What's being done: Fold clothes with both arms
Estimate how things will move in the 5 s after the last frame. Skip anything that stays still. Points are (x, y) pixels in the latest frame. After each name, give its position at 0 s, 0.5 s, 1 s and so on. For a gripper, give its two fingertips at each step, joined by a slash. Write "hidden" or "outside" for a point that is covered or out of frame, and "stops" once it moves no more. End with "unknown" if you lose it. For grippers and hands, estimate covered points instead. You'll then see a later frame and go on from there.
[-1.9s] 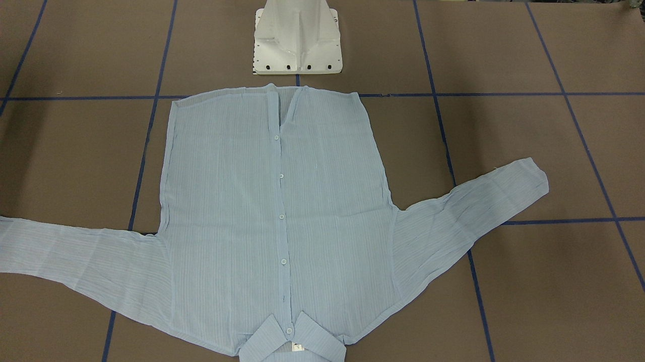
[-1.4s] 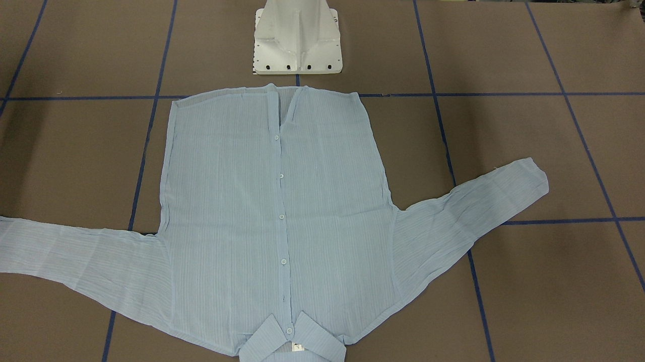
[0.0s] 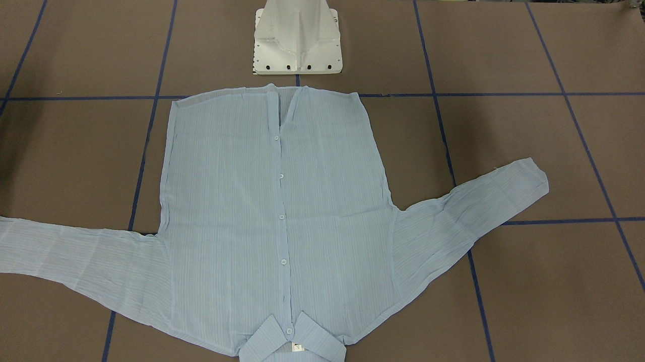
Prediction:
light blue button-up shirt: (276, 226) (276, 226) (276, 226) (276, 226) (276, 226) (276, 226) (278, 226) (286, 225) (295, 224) stops
robot's right gripper: outside outside outside outside outside outside (8, 235)/(7, 235) (78, 235)/(77, 236) (201, 216)/(200, 216) (286, 208)/(285, 208) (334, 214)/(333, 214)

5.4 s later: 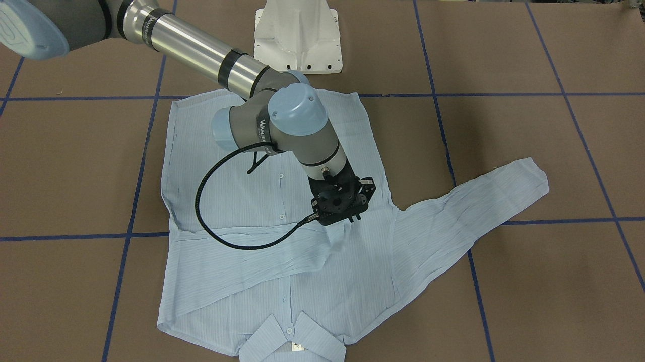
robot's left gripper: outside outside outside/(640, 175) (614, 177)/(582, 172) (563, 175)/(536, 173) (555, 179)/(530, 178) (546, 178)/(525, 177) (545, 177)/(525, 176) (550, 174)/(530, 174) stops
robot's right gripper: (353, 217)/(351, 218) (381, 203)/(358, 212) (370, 196)/(332, 209) (300, 200)/(259, 208) (243, 197)/(199, 206) (226, 195)/(182, 206) stops

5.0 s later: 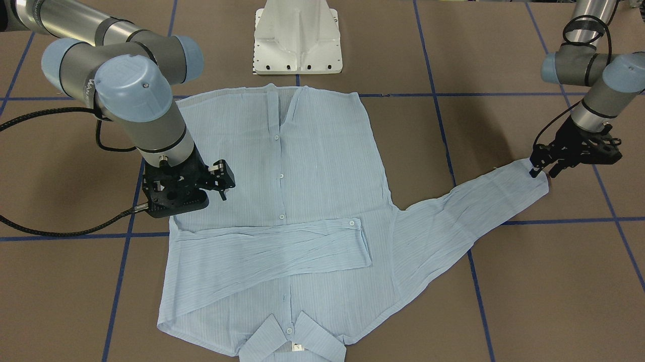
light blue button-up shirt: (299, 223) (299, 223) (299, 223) (297, 223) (293, 223) (286, 223) (283, 223) stops
robot's left gripper: (551, 177)/(532, 177) (547, 178)/(532, 178) (538, 177)/(536, 177) (513, 170)/(513, 170) (461, 176)/(461, 176) (393, 183)/(393, 183) (324, 195)/(324, 195) (293, 194)/(293, 194) (232, 207)/(231, 207) (230, 220)/(230, 220) (216, 204)/(208, 204)
robot's right gripper: (223, 196)/(179, 206) (220, 196)/(177, 206) (218, 197)/(175, 206) (200, 187)/(157, 195) (160, 178)/(116, 184) (137, 179)/(94, 185) (129, 180)/(86, 186) stops

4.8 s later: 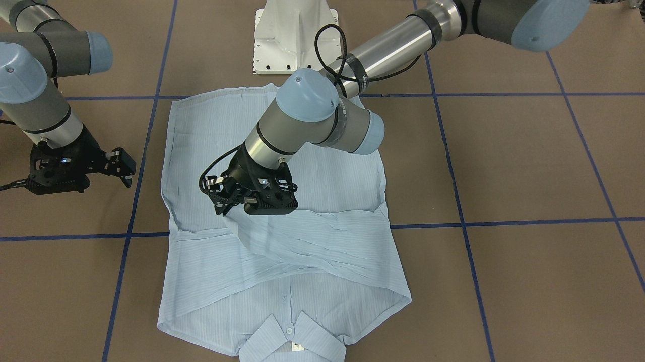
robot's left gripper: (221, 213)/(219, 213) (225, 199)/(193, 195) (275, 199)/(238, 195) (338, 158)/(303, 153) (363, 123)/(326, 116) (363, 119)/(326, 112) (362, 118)/(324, 110) (361, 117)/(324, 109) (362, 119)/(325, 111) (364, 118)/(328, 112) (367, 99)/(335, 98)
robot's right gripper: (128, 184)/(85, 189) (132, 183)/(88, 188) (140, 177)/(99, 183) (177, 146)/(140, 149) (194, 119)/(160, 121) (190, 117)/(160, 118) (184, 112)/(161, 113) (182, 112)/(163, 113) (179, 114)/(169, 114) (176, 113)/(176, 113) (184, 108)/(184, 108)

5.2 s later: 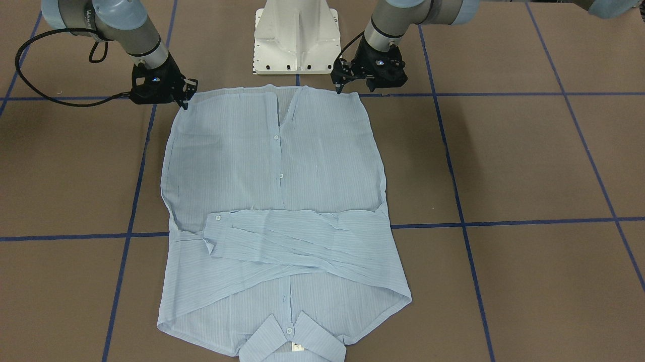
robot's left gripper: (369, 91)/(339, 92) (370, 93)/(345, 96) (368, 97)/(348, 101) (365, 100)/(349, 103) (361, 103)/(351, 105) (355, 103)/(355, 103) (360, 104)/(360, 104) (364, 109)/(364, 109) stops
robot's right gripper: (185, 109)/(185, 109) (182, 113)/(182, 113) (183, 113)/(183, 113) (182, 114)/(182, 114) (182, 114)/(181, 114) (180, 116)/(180, 116) (182, 121)/(181, 121) (172, 127)/(172, 127) stops

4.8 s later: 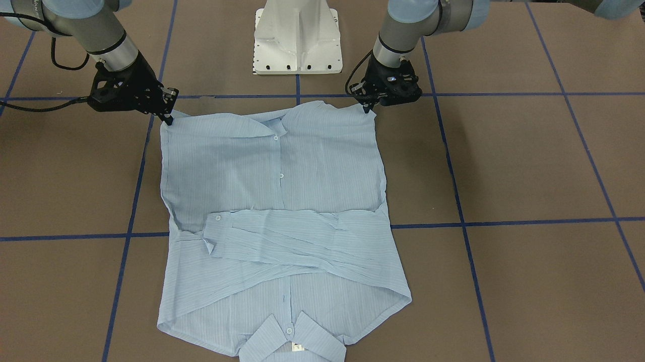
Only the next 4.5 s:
light blue button-up shirt: (279, 231) (280, 236) (282, 245) (284, 255) (285, 264) (284, 266) stops
robot's left gripper: (366, 112)/(366, 112) (372, 118)/(372, 118) (387, 142)/(387, 142) (394, 172)/(394, 172) (403, 221)/(403, 222) (411, 262)/(411, 262) (409, 268)/(405, 269) (421, 261)/(392, 272) (422, 257)/(389, 269) (420, 255)/(387, 266)
robot's right gripper: (170, 124)/(170, 124) (165, 137)/(165, 137) (169, 182)/(169, 182) (166, 230)/(166, 230) (169, 267)/(169, 267) (157, 287)/(157, 287) (163, 291)/(160, 290) (168, 291)/(138, 285) (182, 258)/(144, 254) (183, 240)/(151, 238)

